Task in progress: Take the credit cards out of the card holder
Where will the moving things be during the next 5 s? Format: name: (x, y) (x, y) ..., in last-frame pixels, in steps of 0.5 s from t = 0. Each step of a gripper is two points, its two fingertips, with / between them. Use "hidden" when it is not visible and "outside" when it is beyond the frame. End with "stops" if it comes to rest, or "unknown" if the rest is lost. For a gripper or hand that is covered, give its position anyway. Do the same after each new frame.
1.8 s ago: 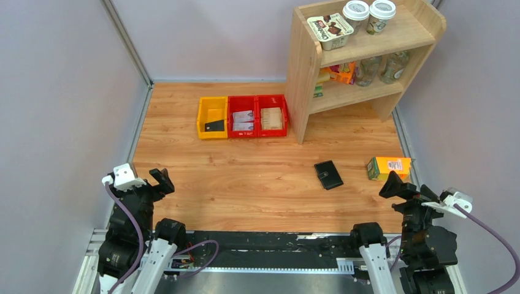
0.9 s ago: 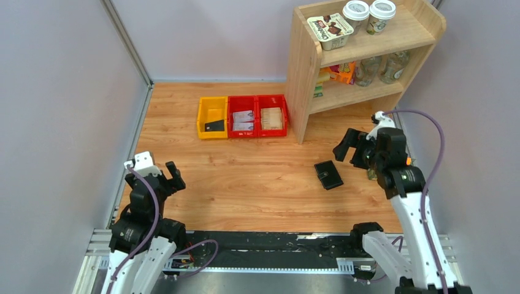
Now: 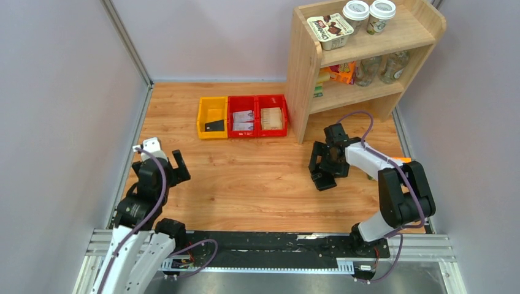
black card holder: (323, 177) (305, 181) (305, 181) (304, 181) (301, 180) (290, 182) (279, 185) stops
robot's left gripper: (159, 172)/(183, 165) (179, 175)/(202, 170) (198, 178)/(217, 174) (213, 181)/(232, 179) (222, 183)/(241, 183) (237, 178)/(254, 178) (262, 177)/(273, 179) (272, 180)/(281, 182) (271, 184)/(281, 186) (274, 184)/(274, 184) (263, 179)/(263, 179)
robot's right gripper: (311, 170)/(333, 176) (293, 172)/(316, 175) (304, 171)/(325, 174) (303, 182)/(318, 187) (302, 182)/(312, 184) (295, 186)/(298, 187) (285, 189)/(287, 189) stops

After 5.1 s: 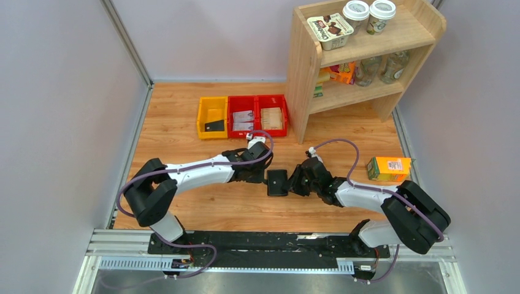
black card holder: (278, 183) (274, 182) (270, 183) (271, 183) (275, 180) (272, 181) (262, 183) stops
robot's left gripper: (260, 179)/(260, 179) (253, 186)/(253, 186) (250, 192)/(250, 192) (249, 193)/(249, 193) (266, 166)/(266, 166) (258, 178)/(258, 178) (230, 194)/(230, 194) stops
robot's right gripper: (283, 186)/(286, 187) (276, 183)/(290, 187) (260, 183)/(282, 179) (261, 190)/(283, 183) (285, 165)/(310, 164) (283, 176)/(307, 175) (274, 178)/(291, 178) (266, 185)/(281, 184) (262, 186)/(275, 185) (257, 185)/(269, 184) (238, 184)/(250, 182)

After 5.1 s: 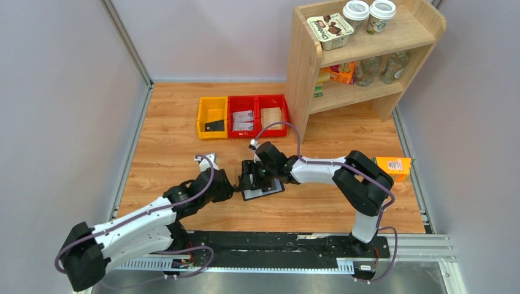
black credit card: (270, 182) (270, 182) (270, 181) (269, 181) (268, 181) (267, 180) (266, 180) (264, 181) (258, 184) stops
robot's left gripper: (227, 190)/(233, 189) (224, 181)/(232, 179) (257, 172)/(263, 170) (258, 185)/(263, 183) (259, 186)/(265, 183) (261, 183)/(263, 182) (262, 183)/(263, 183) (259, 184)/(259, 184) (251, 188)/(251, 188) stops
robot's right gripper: (239, 189)/(251, 188) (240, 182)/(253, 180) (267, 172)/(277, 172) (270, 178)/(275, 178) (271, 182)/(276, 182) (270, 181)/(275, 182) (270, 181)/(275, 182) (269, 181)/(273, 182) (269, 181)/(272, 182) (262, 181)/(273, 181) (260, 178)/(264, 177)

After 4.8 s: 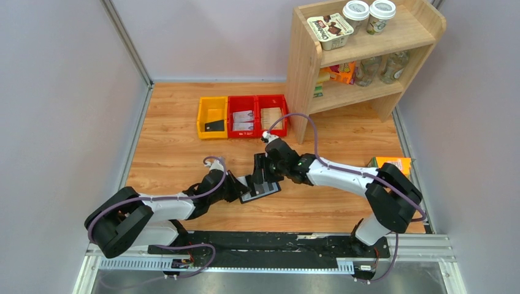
black credit card: (255, 184) (255, 184) (255, 185) (250, 185) (244, 186) (243, 183) (247, 178) (250, 173) (247, 177) (249, 162) (253, 156)
robot's left gripper: (250, 189)/(250, 189) (249, 189)/(249, 189) (247, 190)/(251, 188) (252, 187)/(252, 187) (242, 186)/(242, 186) (234, 172)/(234, 172) (242, 170)/(242, 170) (242, 176)/(242, 176) (231, 156)/(238, 173) (221, 151)/(234, 159) (235, 149)/(241, 154)
robot's right gripper: (253, 179)/(264, 177) (264, 181)/(264, 181) (264, 181)/(264, 181) (264, 181)/(264, 181) (264, 180)/(264, 180) (263, 173)/(274, 170) (261, 172)/(269, 153) (251, 170)/(251, 163) (252, 170)/(252, 170) (258, 156)/(258, 156) (264, 151)/(264, 151)

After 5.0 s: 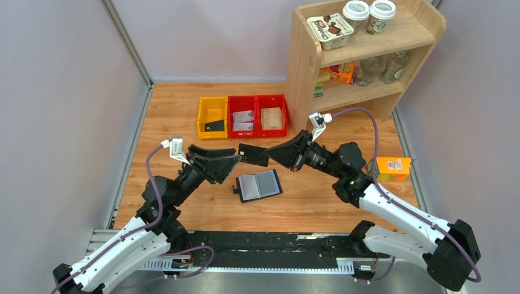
black credit card: (253, 155) (256, 154) (256, 153) (236, 138) (216, 116) (213, 116) (216, 122) stops
robot's left gripper: (236, 149)/(241, 154) (246, 151)/(249, 153) (246, 151)/(246, 151) (227, 136)/(227, 136) (207, 114)/(207, 114) (213, 109)/(213, 109) (208, 116)/(215, 112) (215, 121)/(224, 118) (245, 173)/(252, 173) (246, 189)/(249, 189) (246, 193)/(248, 193)
robot's right gripper: (264, 151)/(264, 151) (266, 150)/(266, 150) (267, 151)/(268, 148) (275, 161)/(287, 156) (283, 168)/(299, 161) (282, 170)/(299, 161) (282, 170)/(299, 162) (279, 173)/(295, 168) (267, 178)/(282, 176) (264, 187)/(277, 185) (262, 188)/(275, 186)

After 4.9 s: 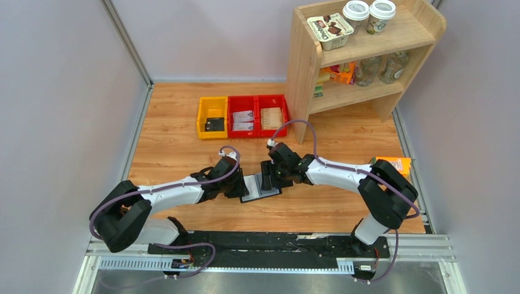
robot's left gripper: (246, 193)/(248, 193) (246, 193)/(248, 193) (247, 193)/(248, 193) (247, 193)/(248, 193) (248, 193)/(249, 193) (245, 196)/(246, 195) (232, 192)/(235, 190) (246, 185)/(251, 183) (255, 184)/(260, 182) stops
robot's right gripper: (262, 189)/(275, 186) (259, 184)/(274, 181) (260, 185)/(275, 182) (260, 186)/(272, 183) (258, 188)/(267, 185) (244, 188)/(253, 185) (240, 194)/(250, 191) (257, 170)/(265, 169) (264, 176)/(270, 175) (264, 181)/(269, 180) (263, 181)/(268, 181)

